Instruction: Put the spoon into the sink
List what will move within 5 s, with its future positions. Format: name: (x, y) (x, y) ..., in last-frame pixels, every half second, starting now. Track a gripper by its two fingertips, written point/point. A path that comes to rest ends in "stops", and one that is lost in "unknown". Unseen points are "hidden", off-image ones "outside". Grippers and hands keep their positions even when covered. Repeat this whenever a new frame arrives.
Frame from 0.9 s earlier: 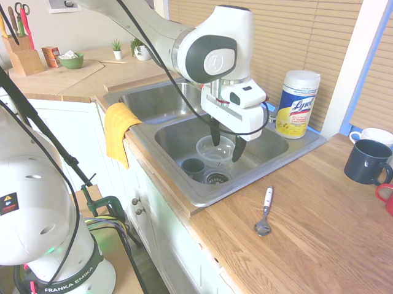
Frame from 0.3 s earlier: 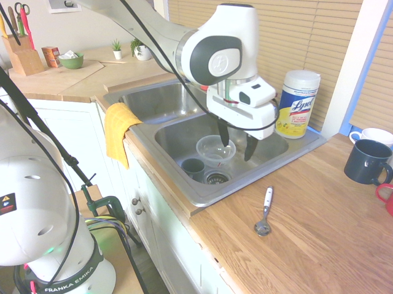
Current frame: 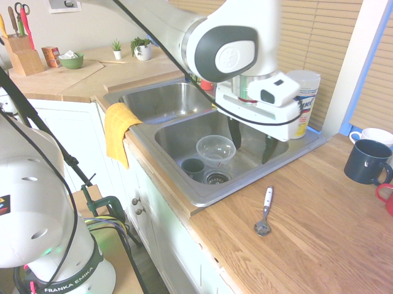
metal spoon with white handle: (265, 212) (265, 212) (265, 212) (265, 212) (265, 212) (265, 212) (258, 203) (240, 172) (221, 142) (209, 157) (222, 176)
white robot gripper with black fingers: (238, 149)/(263, 164) (249, 162)/(281, 179) (250, 181)/(282, 197) (253, 195)/(286, 210) (257, 199)/(281, 211) (263, 202)/(276, 208) (261, 196)/(267, 198) (242, 165)/(247, 166) (223, 135)/(228, 135) (211, 150)/(216, 151) (222, 171)/(227, 172)

